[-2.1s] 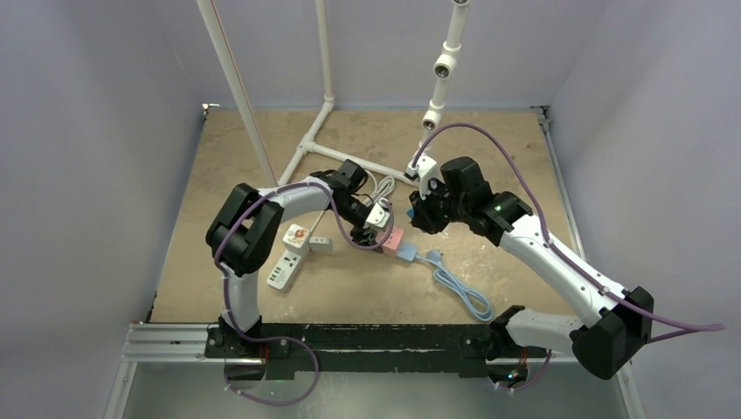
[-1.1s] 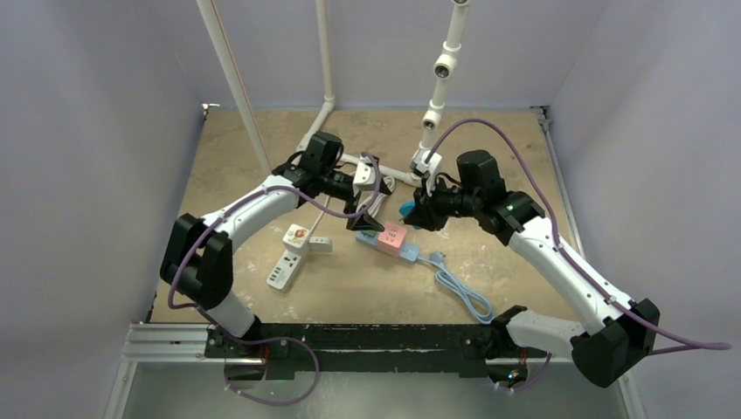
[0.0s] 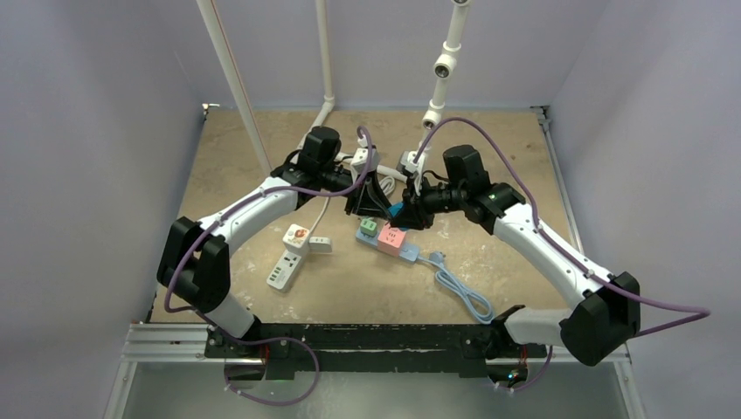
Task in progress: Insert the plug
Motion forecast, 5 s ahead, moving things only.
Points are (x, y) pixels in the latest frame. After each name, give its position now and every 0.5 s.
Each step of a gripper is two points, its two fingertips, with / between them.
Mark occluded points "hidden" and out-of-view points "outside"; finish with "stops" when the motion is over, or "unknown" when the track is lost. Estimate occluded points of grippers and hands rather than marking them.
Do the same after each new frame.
robot's left gripper: (395, 212)/(394, 216) (394, 215)/(393, 218) (395, 203)/(391, 216) (391, 211)/(389, 215) (391, 211)/(390, 215) (393, 211)/(393, 215) (395, 204)/(394, 208) (398, 187)/(394, 209) (394, 193)/(390, 217) (394, 190)/(392, 214) (392, 207)/(392, 212)

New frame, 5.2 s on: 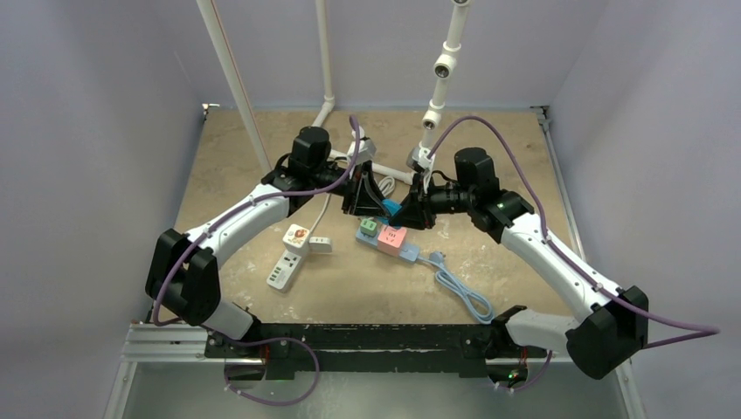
robot's left gripper: (392, 209)/(391, 213) (391, 208)/(391, 213) (394, 202)/(393, 206) (381, 199)/(381, 228) (361, 224)/(355, 257) (362, 222)/(353, 257) (367, 212)/(360, 246) (361, 209)/(355, 244) (349, 208)/(347, 246) (357, 215)/(353, 248) (370, 213)/(366, 229)

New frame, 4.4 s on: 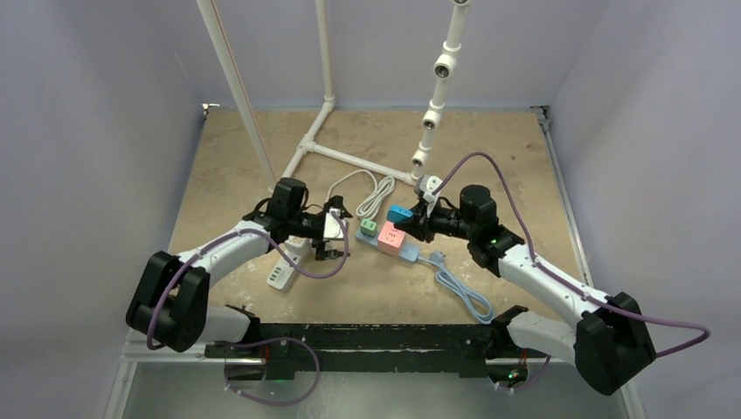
robot's left gripper: (353, 217)/(350, 253) (367, 210)/(363, 229) (370, 224)/(364, 239) (373, 228)/(369, 236) (373, 227)/(370, 235) (373, 227)/(369, 235) (373, 228)/(369, 236) (373, 228)/(369, 236) (373, 228)/(369, 236) (373, 228)/(369, 236) (377, 218)/(366, 239)
robot's right gripper: (394, 223)/(396, 219) (391, 227)/(393, 223) (390, 231)/(391, 226) (389, 232)/(391, 228) (389, 231)/(390, 227) (388, 231)/(389, 227) (389, 232)/(391, 228) stops

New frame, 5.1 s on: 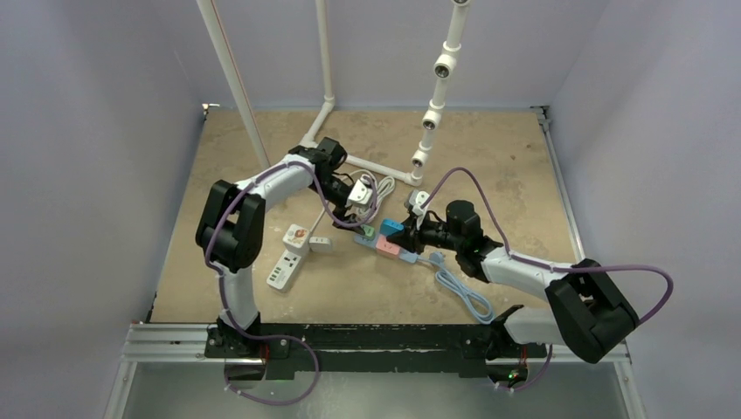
robot's left gripper: (377, 211)/(366, 233) (387, 218)/(378, 232) (386, 225)/(384, 230) (389, 227)/(386, 231) (392, 222)/(376, 246) (374, 221)/(365, 248) (376, 218)/(371, 239) (377, 232)/(373, 244) stops

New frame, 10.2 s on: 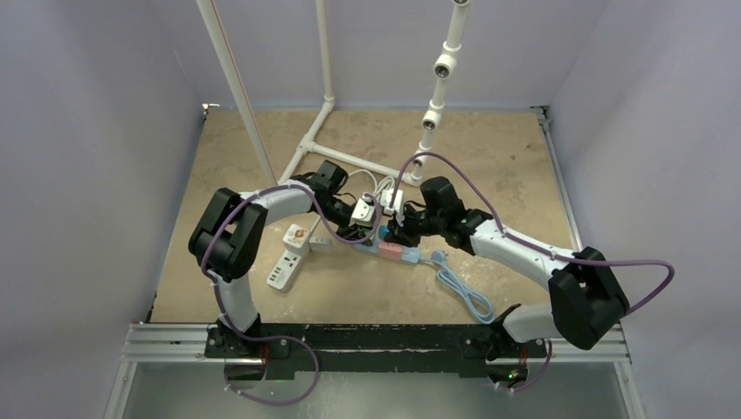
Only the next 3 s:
robot's left gripper: (375, 237)/(372, 245) (376, 235)/(371, 247) (370, 204)/(362, 234) (263, 168)/(285, 192) (245, 202)/(273, 207) (264, 197)/(294, 204) (260, 193)/(291, 199)
robot's right gripper: (385, 239)/(386, 234) (387, 241)/(390, 229) (394, 221)/(411, 189) (458, 192)/(492, 188) (484, 181)/(516, 188) (479, 184)/(511, 189) (475, 182)/(506, 185)

